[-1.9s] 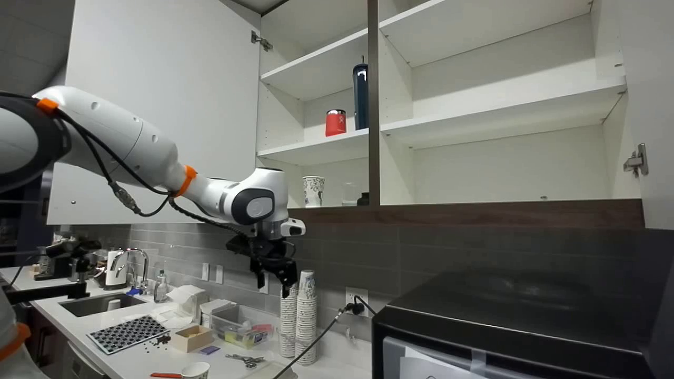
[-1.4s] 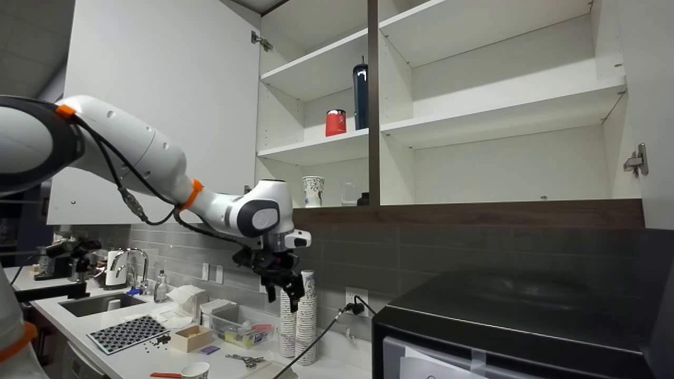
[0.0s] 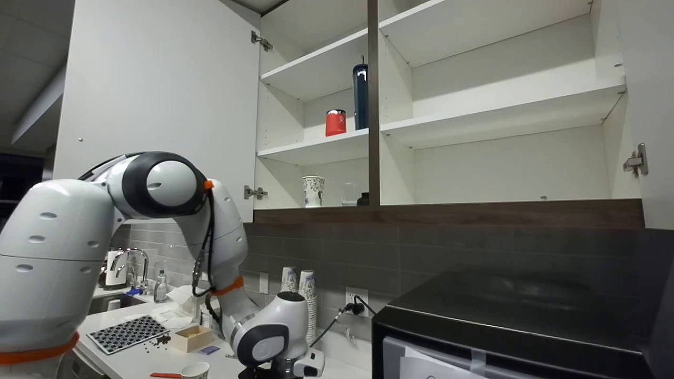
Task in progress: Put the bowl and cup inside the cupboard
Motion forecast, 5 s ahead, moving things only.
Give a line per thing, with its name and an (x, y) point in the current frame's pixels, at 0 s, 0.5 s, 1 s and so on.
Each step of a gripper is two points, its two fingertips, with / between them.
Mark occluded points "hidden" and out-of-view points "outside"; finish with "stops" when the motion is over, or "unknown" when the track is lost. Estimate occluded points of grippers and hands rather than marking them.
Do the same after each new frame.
gripper: outside outside outside (288, 365)/(287, 364) outside outside outside/(296, 376) outside outside outside outside

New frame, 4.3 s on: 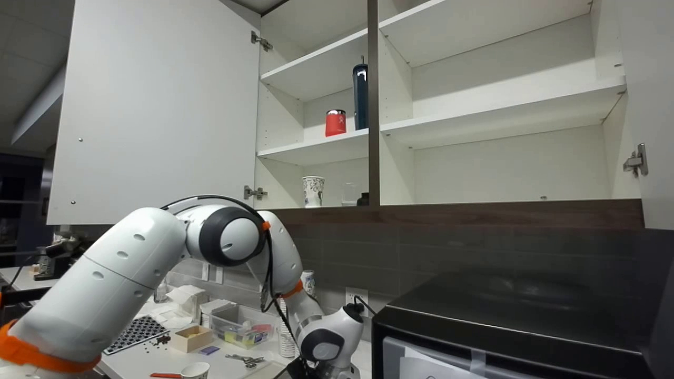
patterned paper cup: hidden hidden hidden hidden hidden hidden (286, 376) (286, 372) (283, 362) (271, 338) (265, 322)
white paper bowl: hidden hidden hidden hidden hidden hidden hidden hidden (284, 377) (272, 352) (265, 337)
gripper: outside outside outside outside outside outside outside outside outside (290, 362)/(289, 361) (281, 347)/(280, 346)

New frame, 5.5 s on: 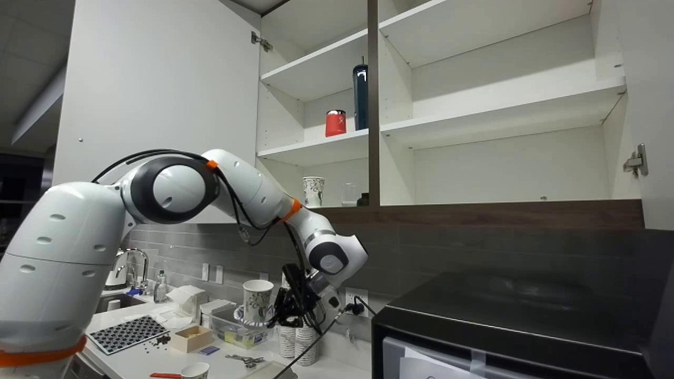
patterned paper cup: (257, 302) (250, 279) (247, 275) (237, 251) (237, 245) (232, 229) (229, 213) (236, 205) (247, 193) (258, 186) (266, 182)
white paper bowl: (255, 315) (247, 292) (245, 287) (235, 265) (236, 260) (231, 244) (230, 228) (237, 219) (249, 205) (259, 197) (266, 193)
gripper: (269, 329)/(269, 328) (259, 305)/(259, 304) (257, 301)/(257, 301) (246, 274)/(245, 273) (245, 267)/(245, 266) (240, 247)/(240, 246) (239, 235)/(239, 235) (244, 224)/(244, 223) (253, 212)/(253, 211) (257, 203)/(257, 202) (264, 198)/(264, 197)

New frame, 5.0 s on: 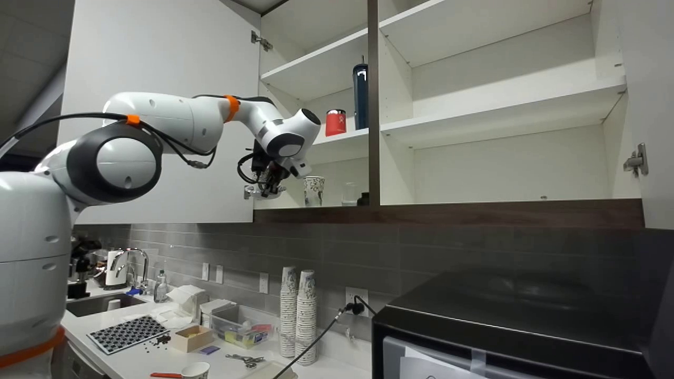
patterned paper cup: (266, 182) (271, 184) (275, 187) (279, 190) (283, 193) stops
white paper bowl: (266, 193) (271, 194) (274, 198) (278, 201) (282, 203) stops
gripper: (264, 198)/(264, 197) (271, 198)/(272, 198) (271, 203)/(272, 202) (272, 204)/(273, 204) (274, 207)/(277, 202) (273, 204)/(280, 192) (277, 204)/(284, 190) (280, 201)/(287, 187) (287, 198)/(294, 184) (295, 187)/(302, 172) (295, 187)/(302, 172)

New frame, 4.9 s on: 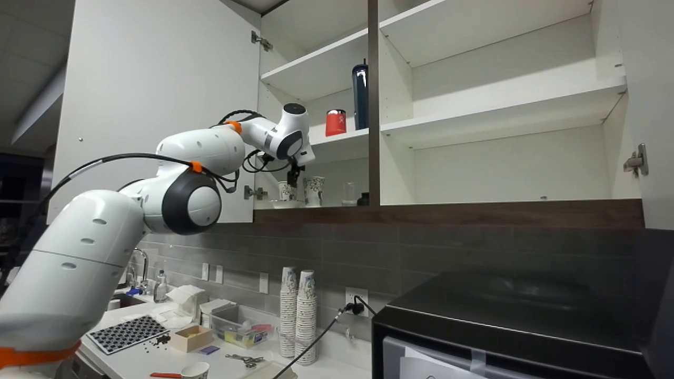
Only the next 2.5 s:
gripper: (295, 187)/(302, 172) (287, 192)/(295, 178) (274, 194)/(282, 182) (272, 198)/(273, 186) (273, 192)/(264, 180) (272, 186)/(257, 176)

